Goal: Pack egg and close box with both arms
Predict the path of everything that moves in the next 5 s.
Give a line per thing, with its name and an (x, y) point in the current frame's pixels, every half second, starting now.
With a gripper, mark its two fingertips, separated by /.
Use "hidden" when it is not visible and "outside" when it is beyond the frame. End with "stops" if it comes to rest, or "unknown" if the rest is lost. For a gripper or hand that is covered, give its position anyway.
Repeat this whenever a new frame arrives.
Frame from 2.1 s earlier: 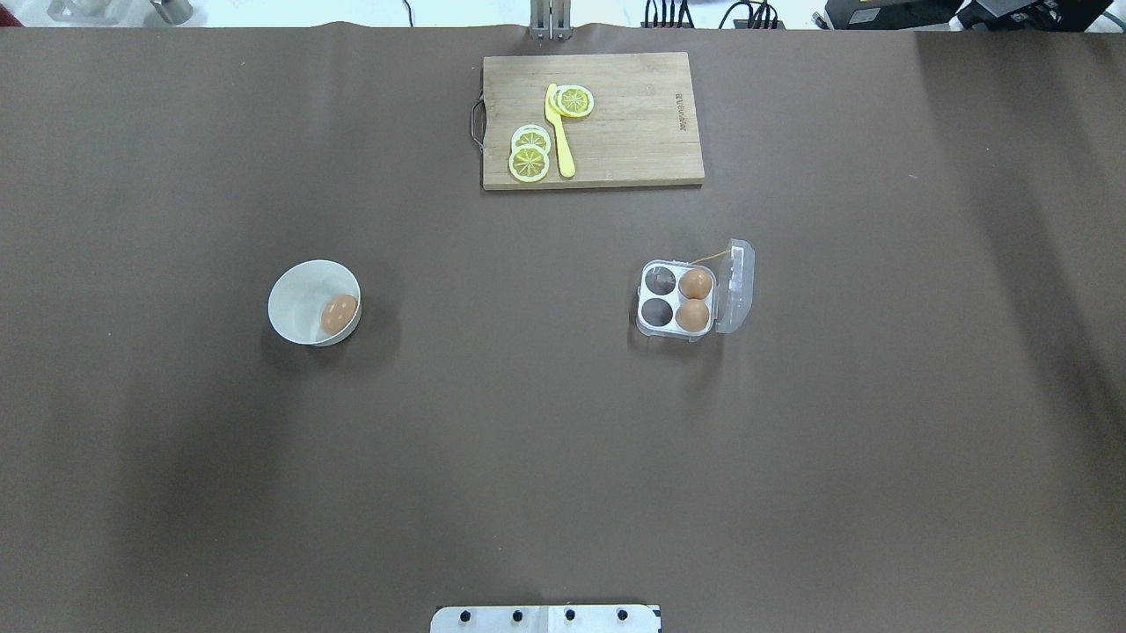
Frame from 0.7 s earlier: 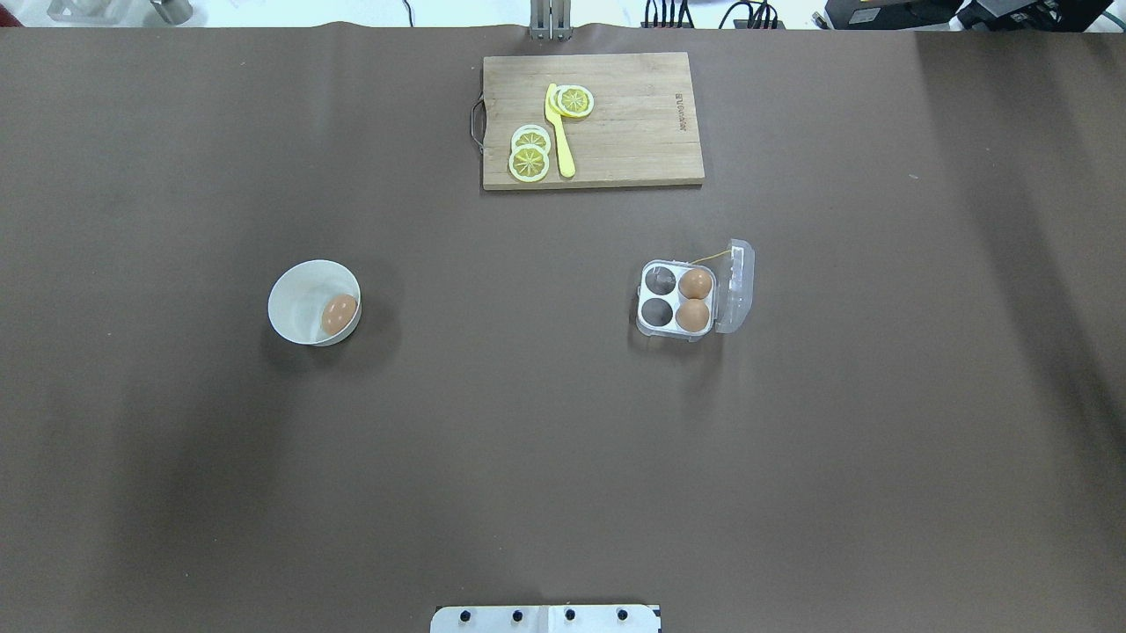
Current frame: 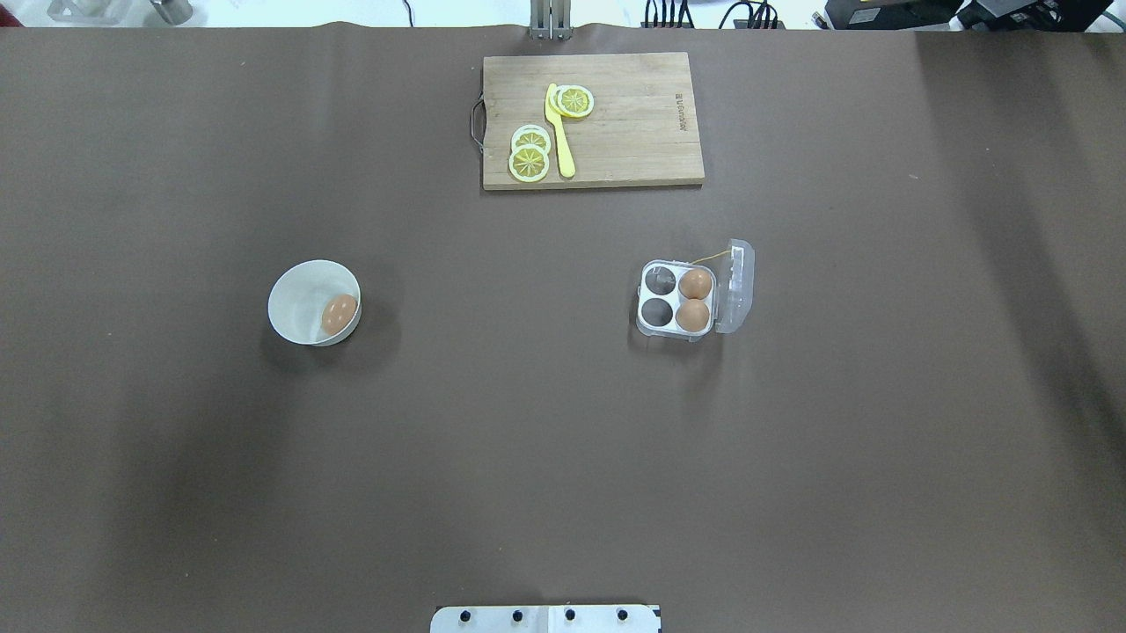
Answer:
robot's left gripper: outside outside outside outside outside (111, 190)/(186, 187) (234, 252)/(303, 251) (269, 276)/(331, 277) (288, 295)/(343, 297) stops
robot's right gripper: outside outside outside outside outside outside outside (1118, 177)/outside (1094, 183)/outside (1085, 186)/outside (1082, 188)/outside

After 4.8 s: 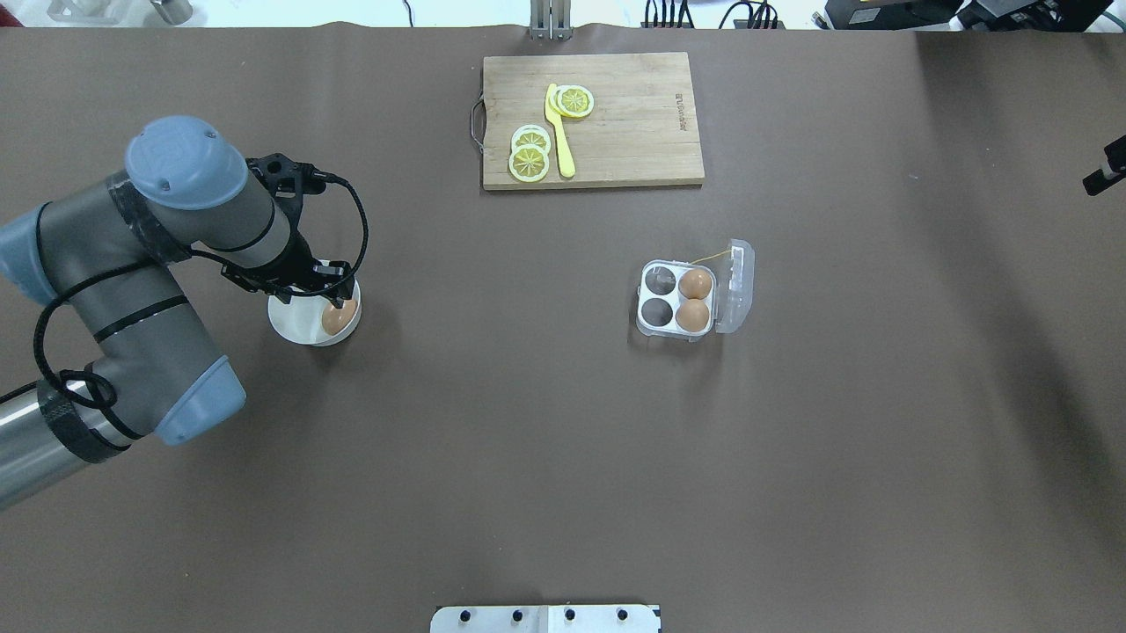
robot's left gripper: (289, 297)/(338, 302) (289, 298)/(337, 302) (293, 297)/(342, 301) (298, 299)/(345, 303) (302, 302)/(349, 306) (305, 302)/(352, 306) (305, 302)/(353, 307) (306, 305)/(355, 309) (312, 316)/(361, 321) (316, 321)/(364, 325) (320, 321)/(362, 325)

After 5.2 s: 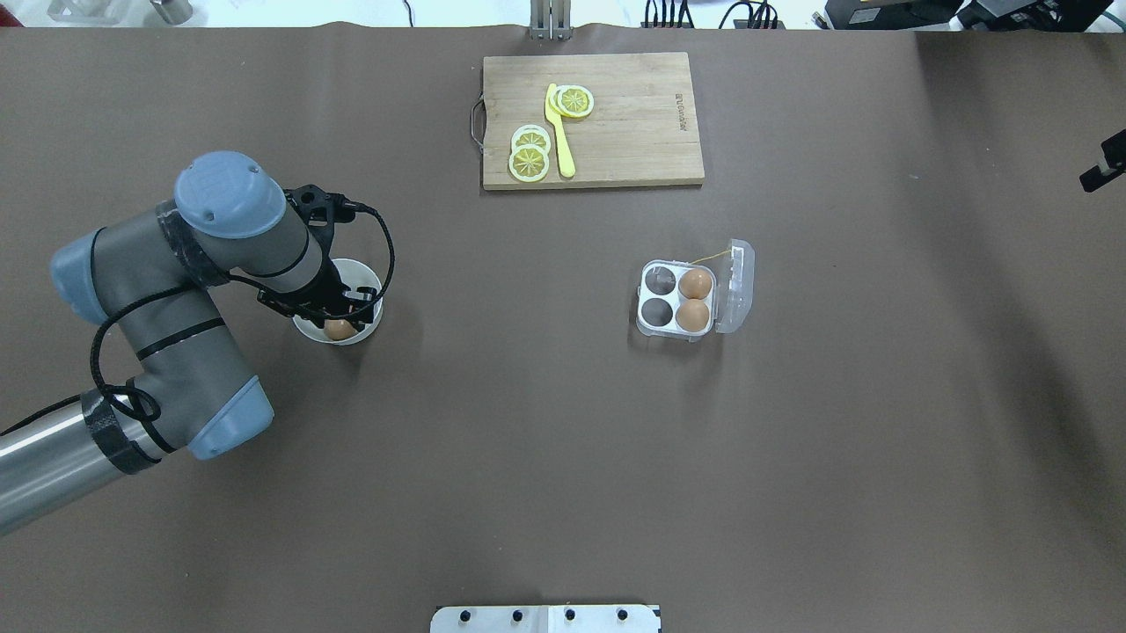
brown egg: (341, 324) (338, 320) (324, 288) (395, 265) (514, 262) (594, 265) (623, 263) (653, 261) hidden hidden hidden
robot's left gripper: (323, 322)/(361, 325) (325, 320)/(357, 323) (307, 287)/(341, 288) (370, 257)/(405, 250) (511, 278)/(543, 269) (618, 269)/(651, 260) (653, 272)/(686, 266) (647, 270)/(680, 267) (646, 268)/(679, 266) (641, 269)/(684, 265) (638, 261)/(690, 257)
robot's right gripper: (1080, 184)/outside (1079, 182)/outside (1078, 180)/outside (1069, 181)/outside (1043, 185)/(1102, 195) (1026, 189)/(1086, 200) (1022, 191)/(1081, 203) (1020, 192)/(1078, 204) (1018, 191)/(1076, 205) stops

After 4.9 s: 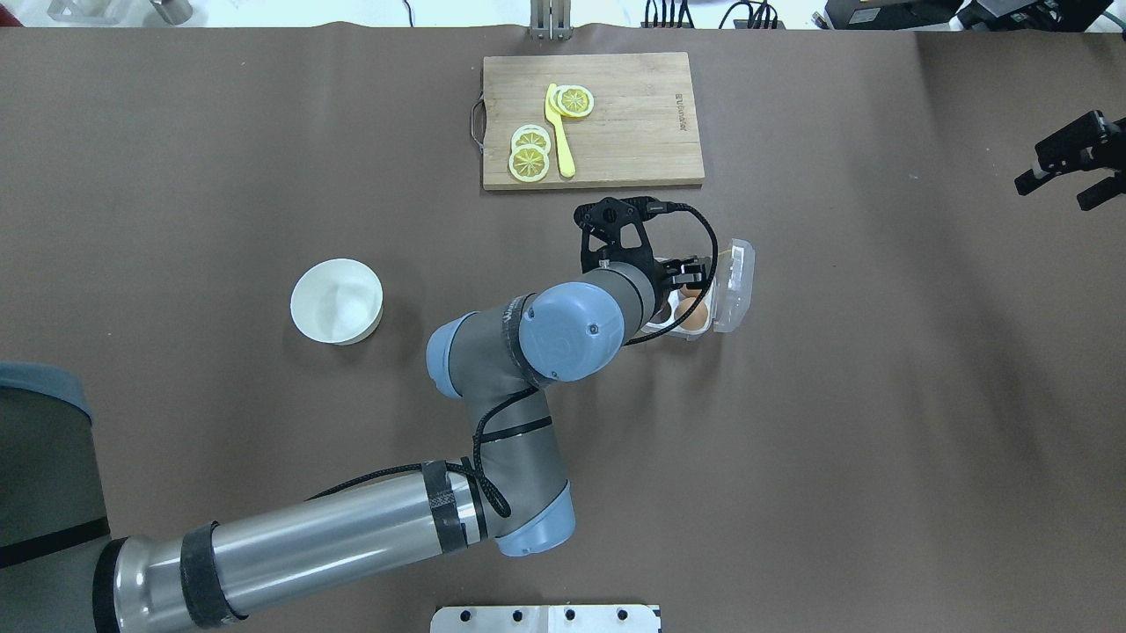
robot's left gripper: (637, 266)/(690, 261) (574, 230)/(625, 227) (442, 172)/(505, 162) (348, 86)/(413, 63) (312, 56)/(378, 29) (310, 53)/(375, 26) (301, 61)/(365, 35) (294, 64)/(358, 37) (264, 51)/(327, 23) (134, 58)/(198, 41) outside/(44, 72)
robot's right gripper: (1014, 186)/(1072, 201) (972, 171)/(1032, 185) (896, 177)/(955, 193) (824, 230)/(875, 255) (775, 268)/(823, 296) (760, 302)/(777, 310) (722, 294)/(722, 294) (682, 283)/(682, 283) (678, 250)/(679, 250) (721, 174)/(764, 192) (844, 160)/(919, 158)

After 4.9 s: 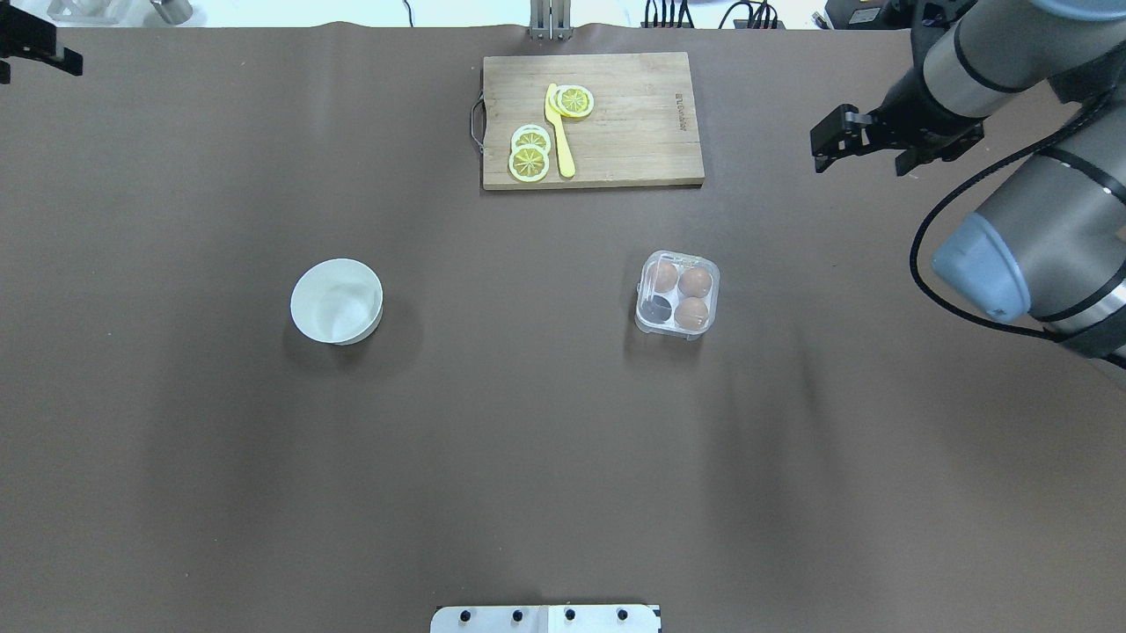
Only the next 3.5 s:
robot's left gripper: (3, 72)/(71, 66) outside outside outside stops
robot's right gripper: (818, 161)/(892, 164) (1002, 171)/(1081, 156) outside outside outside outside outside outside

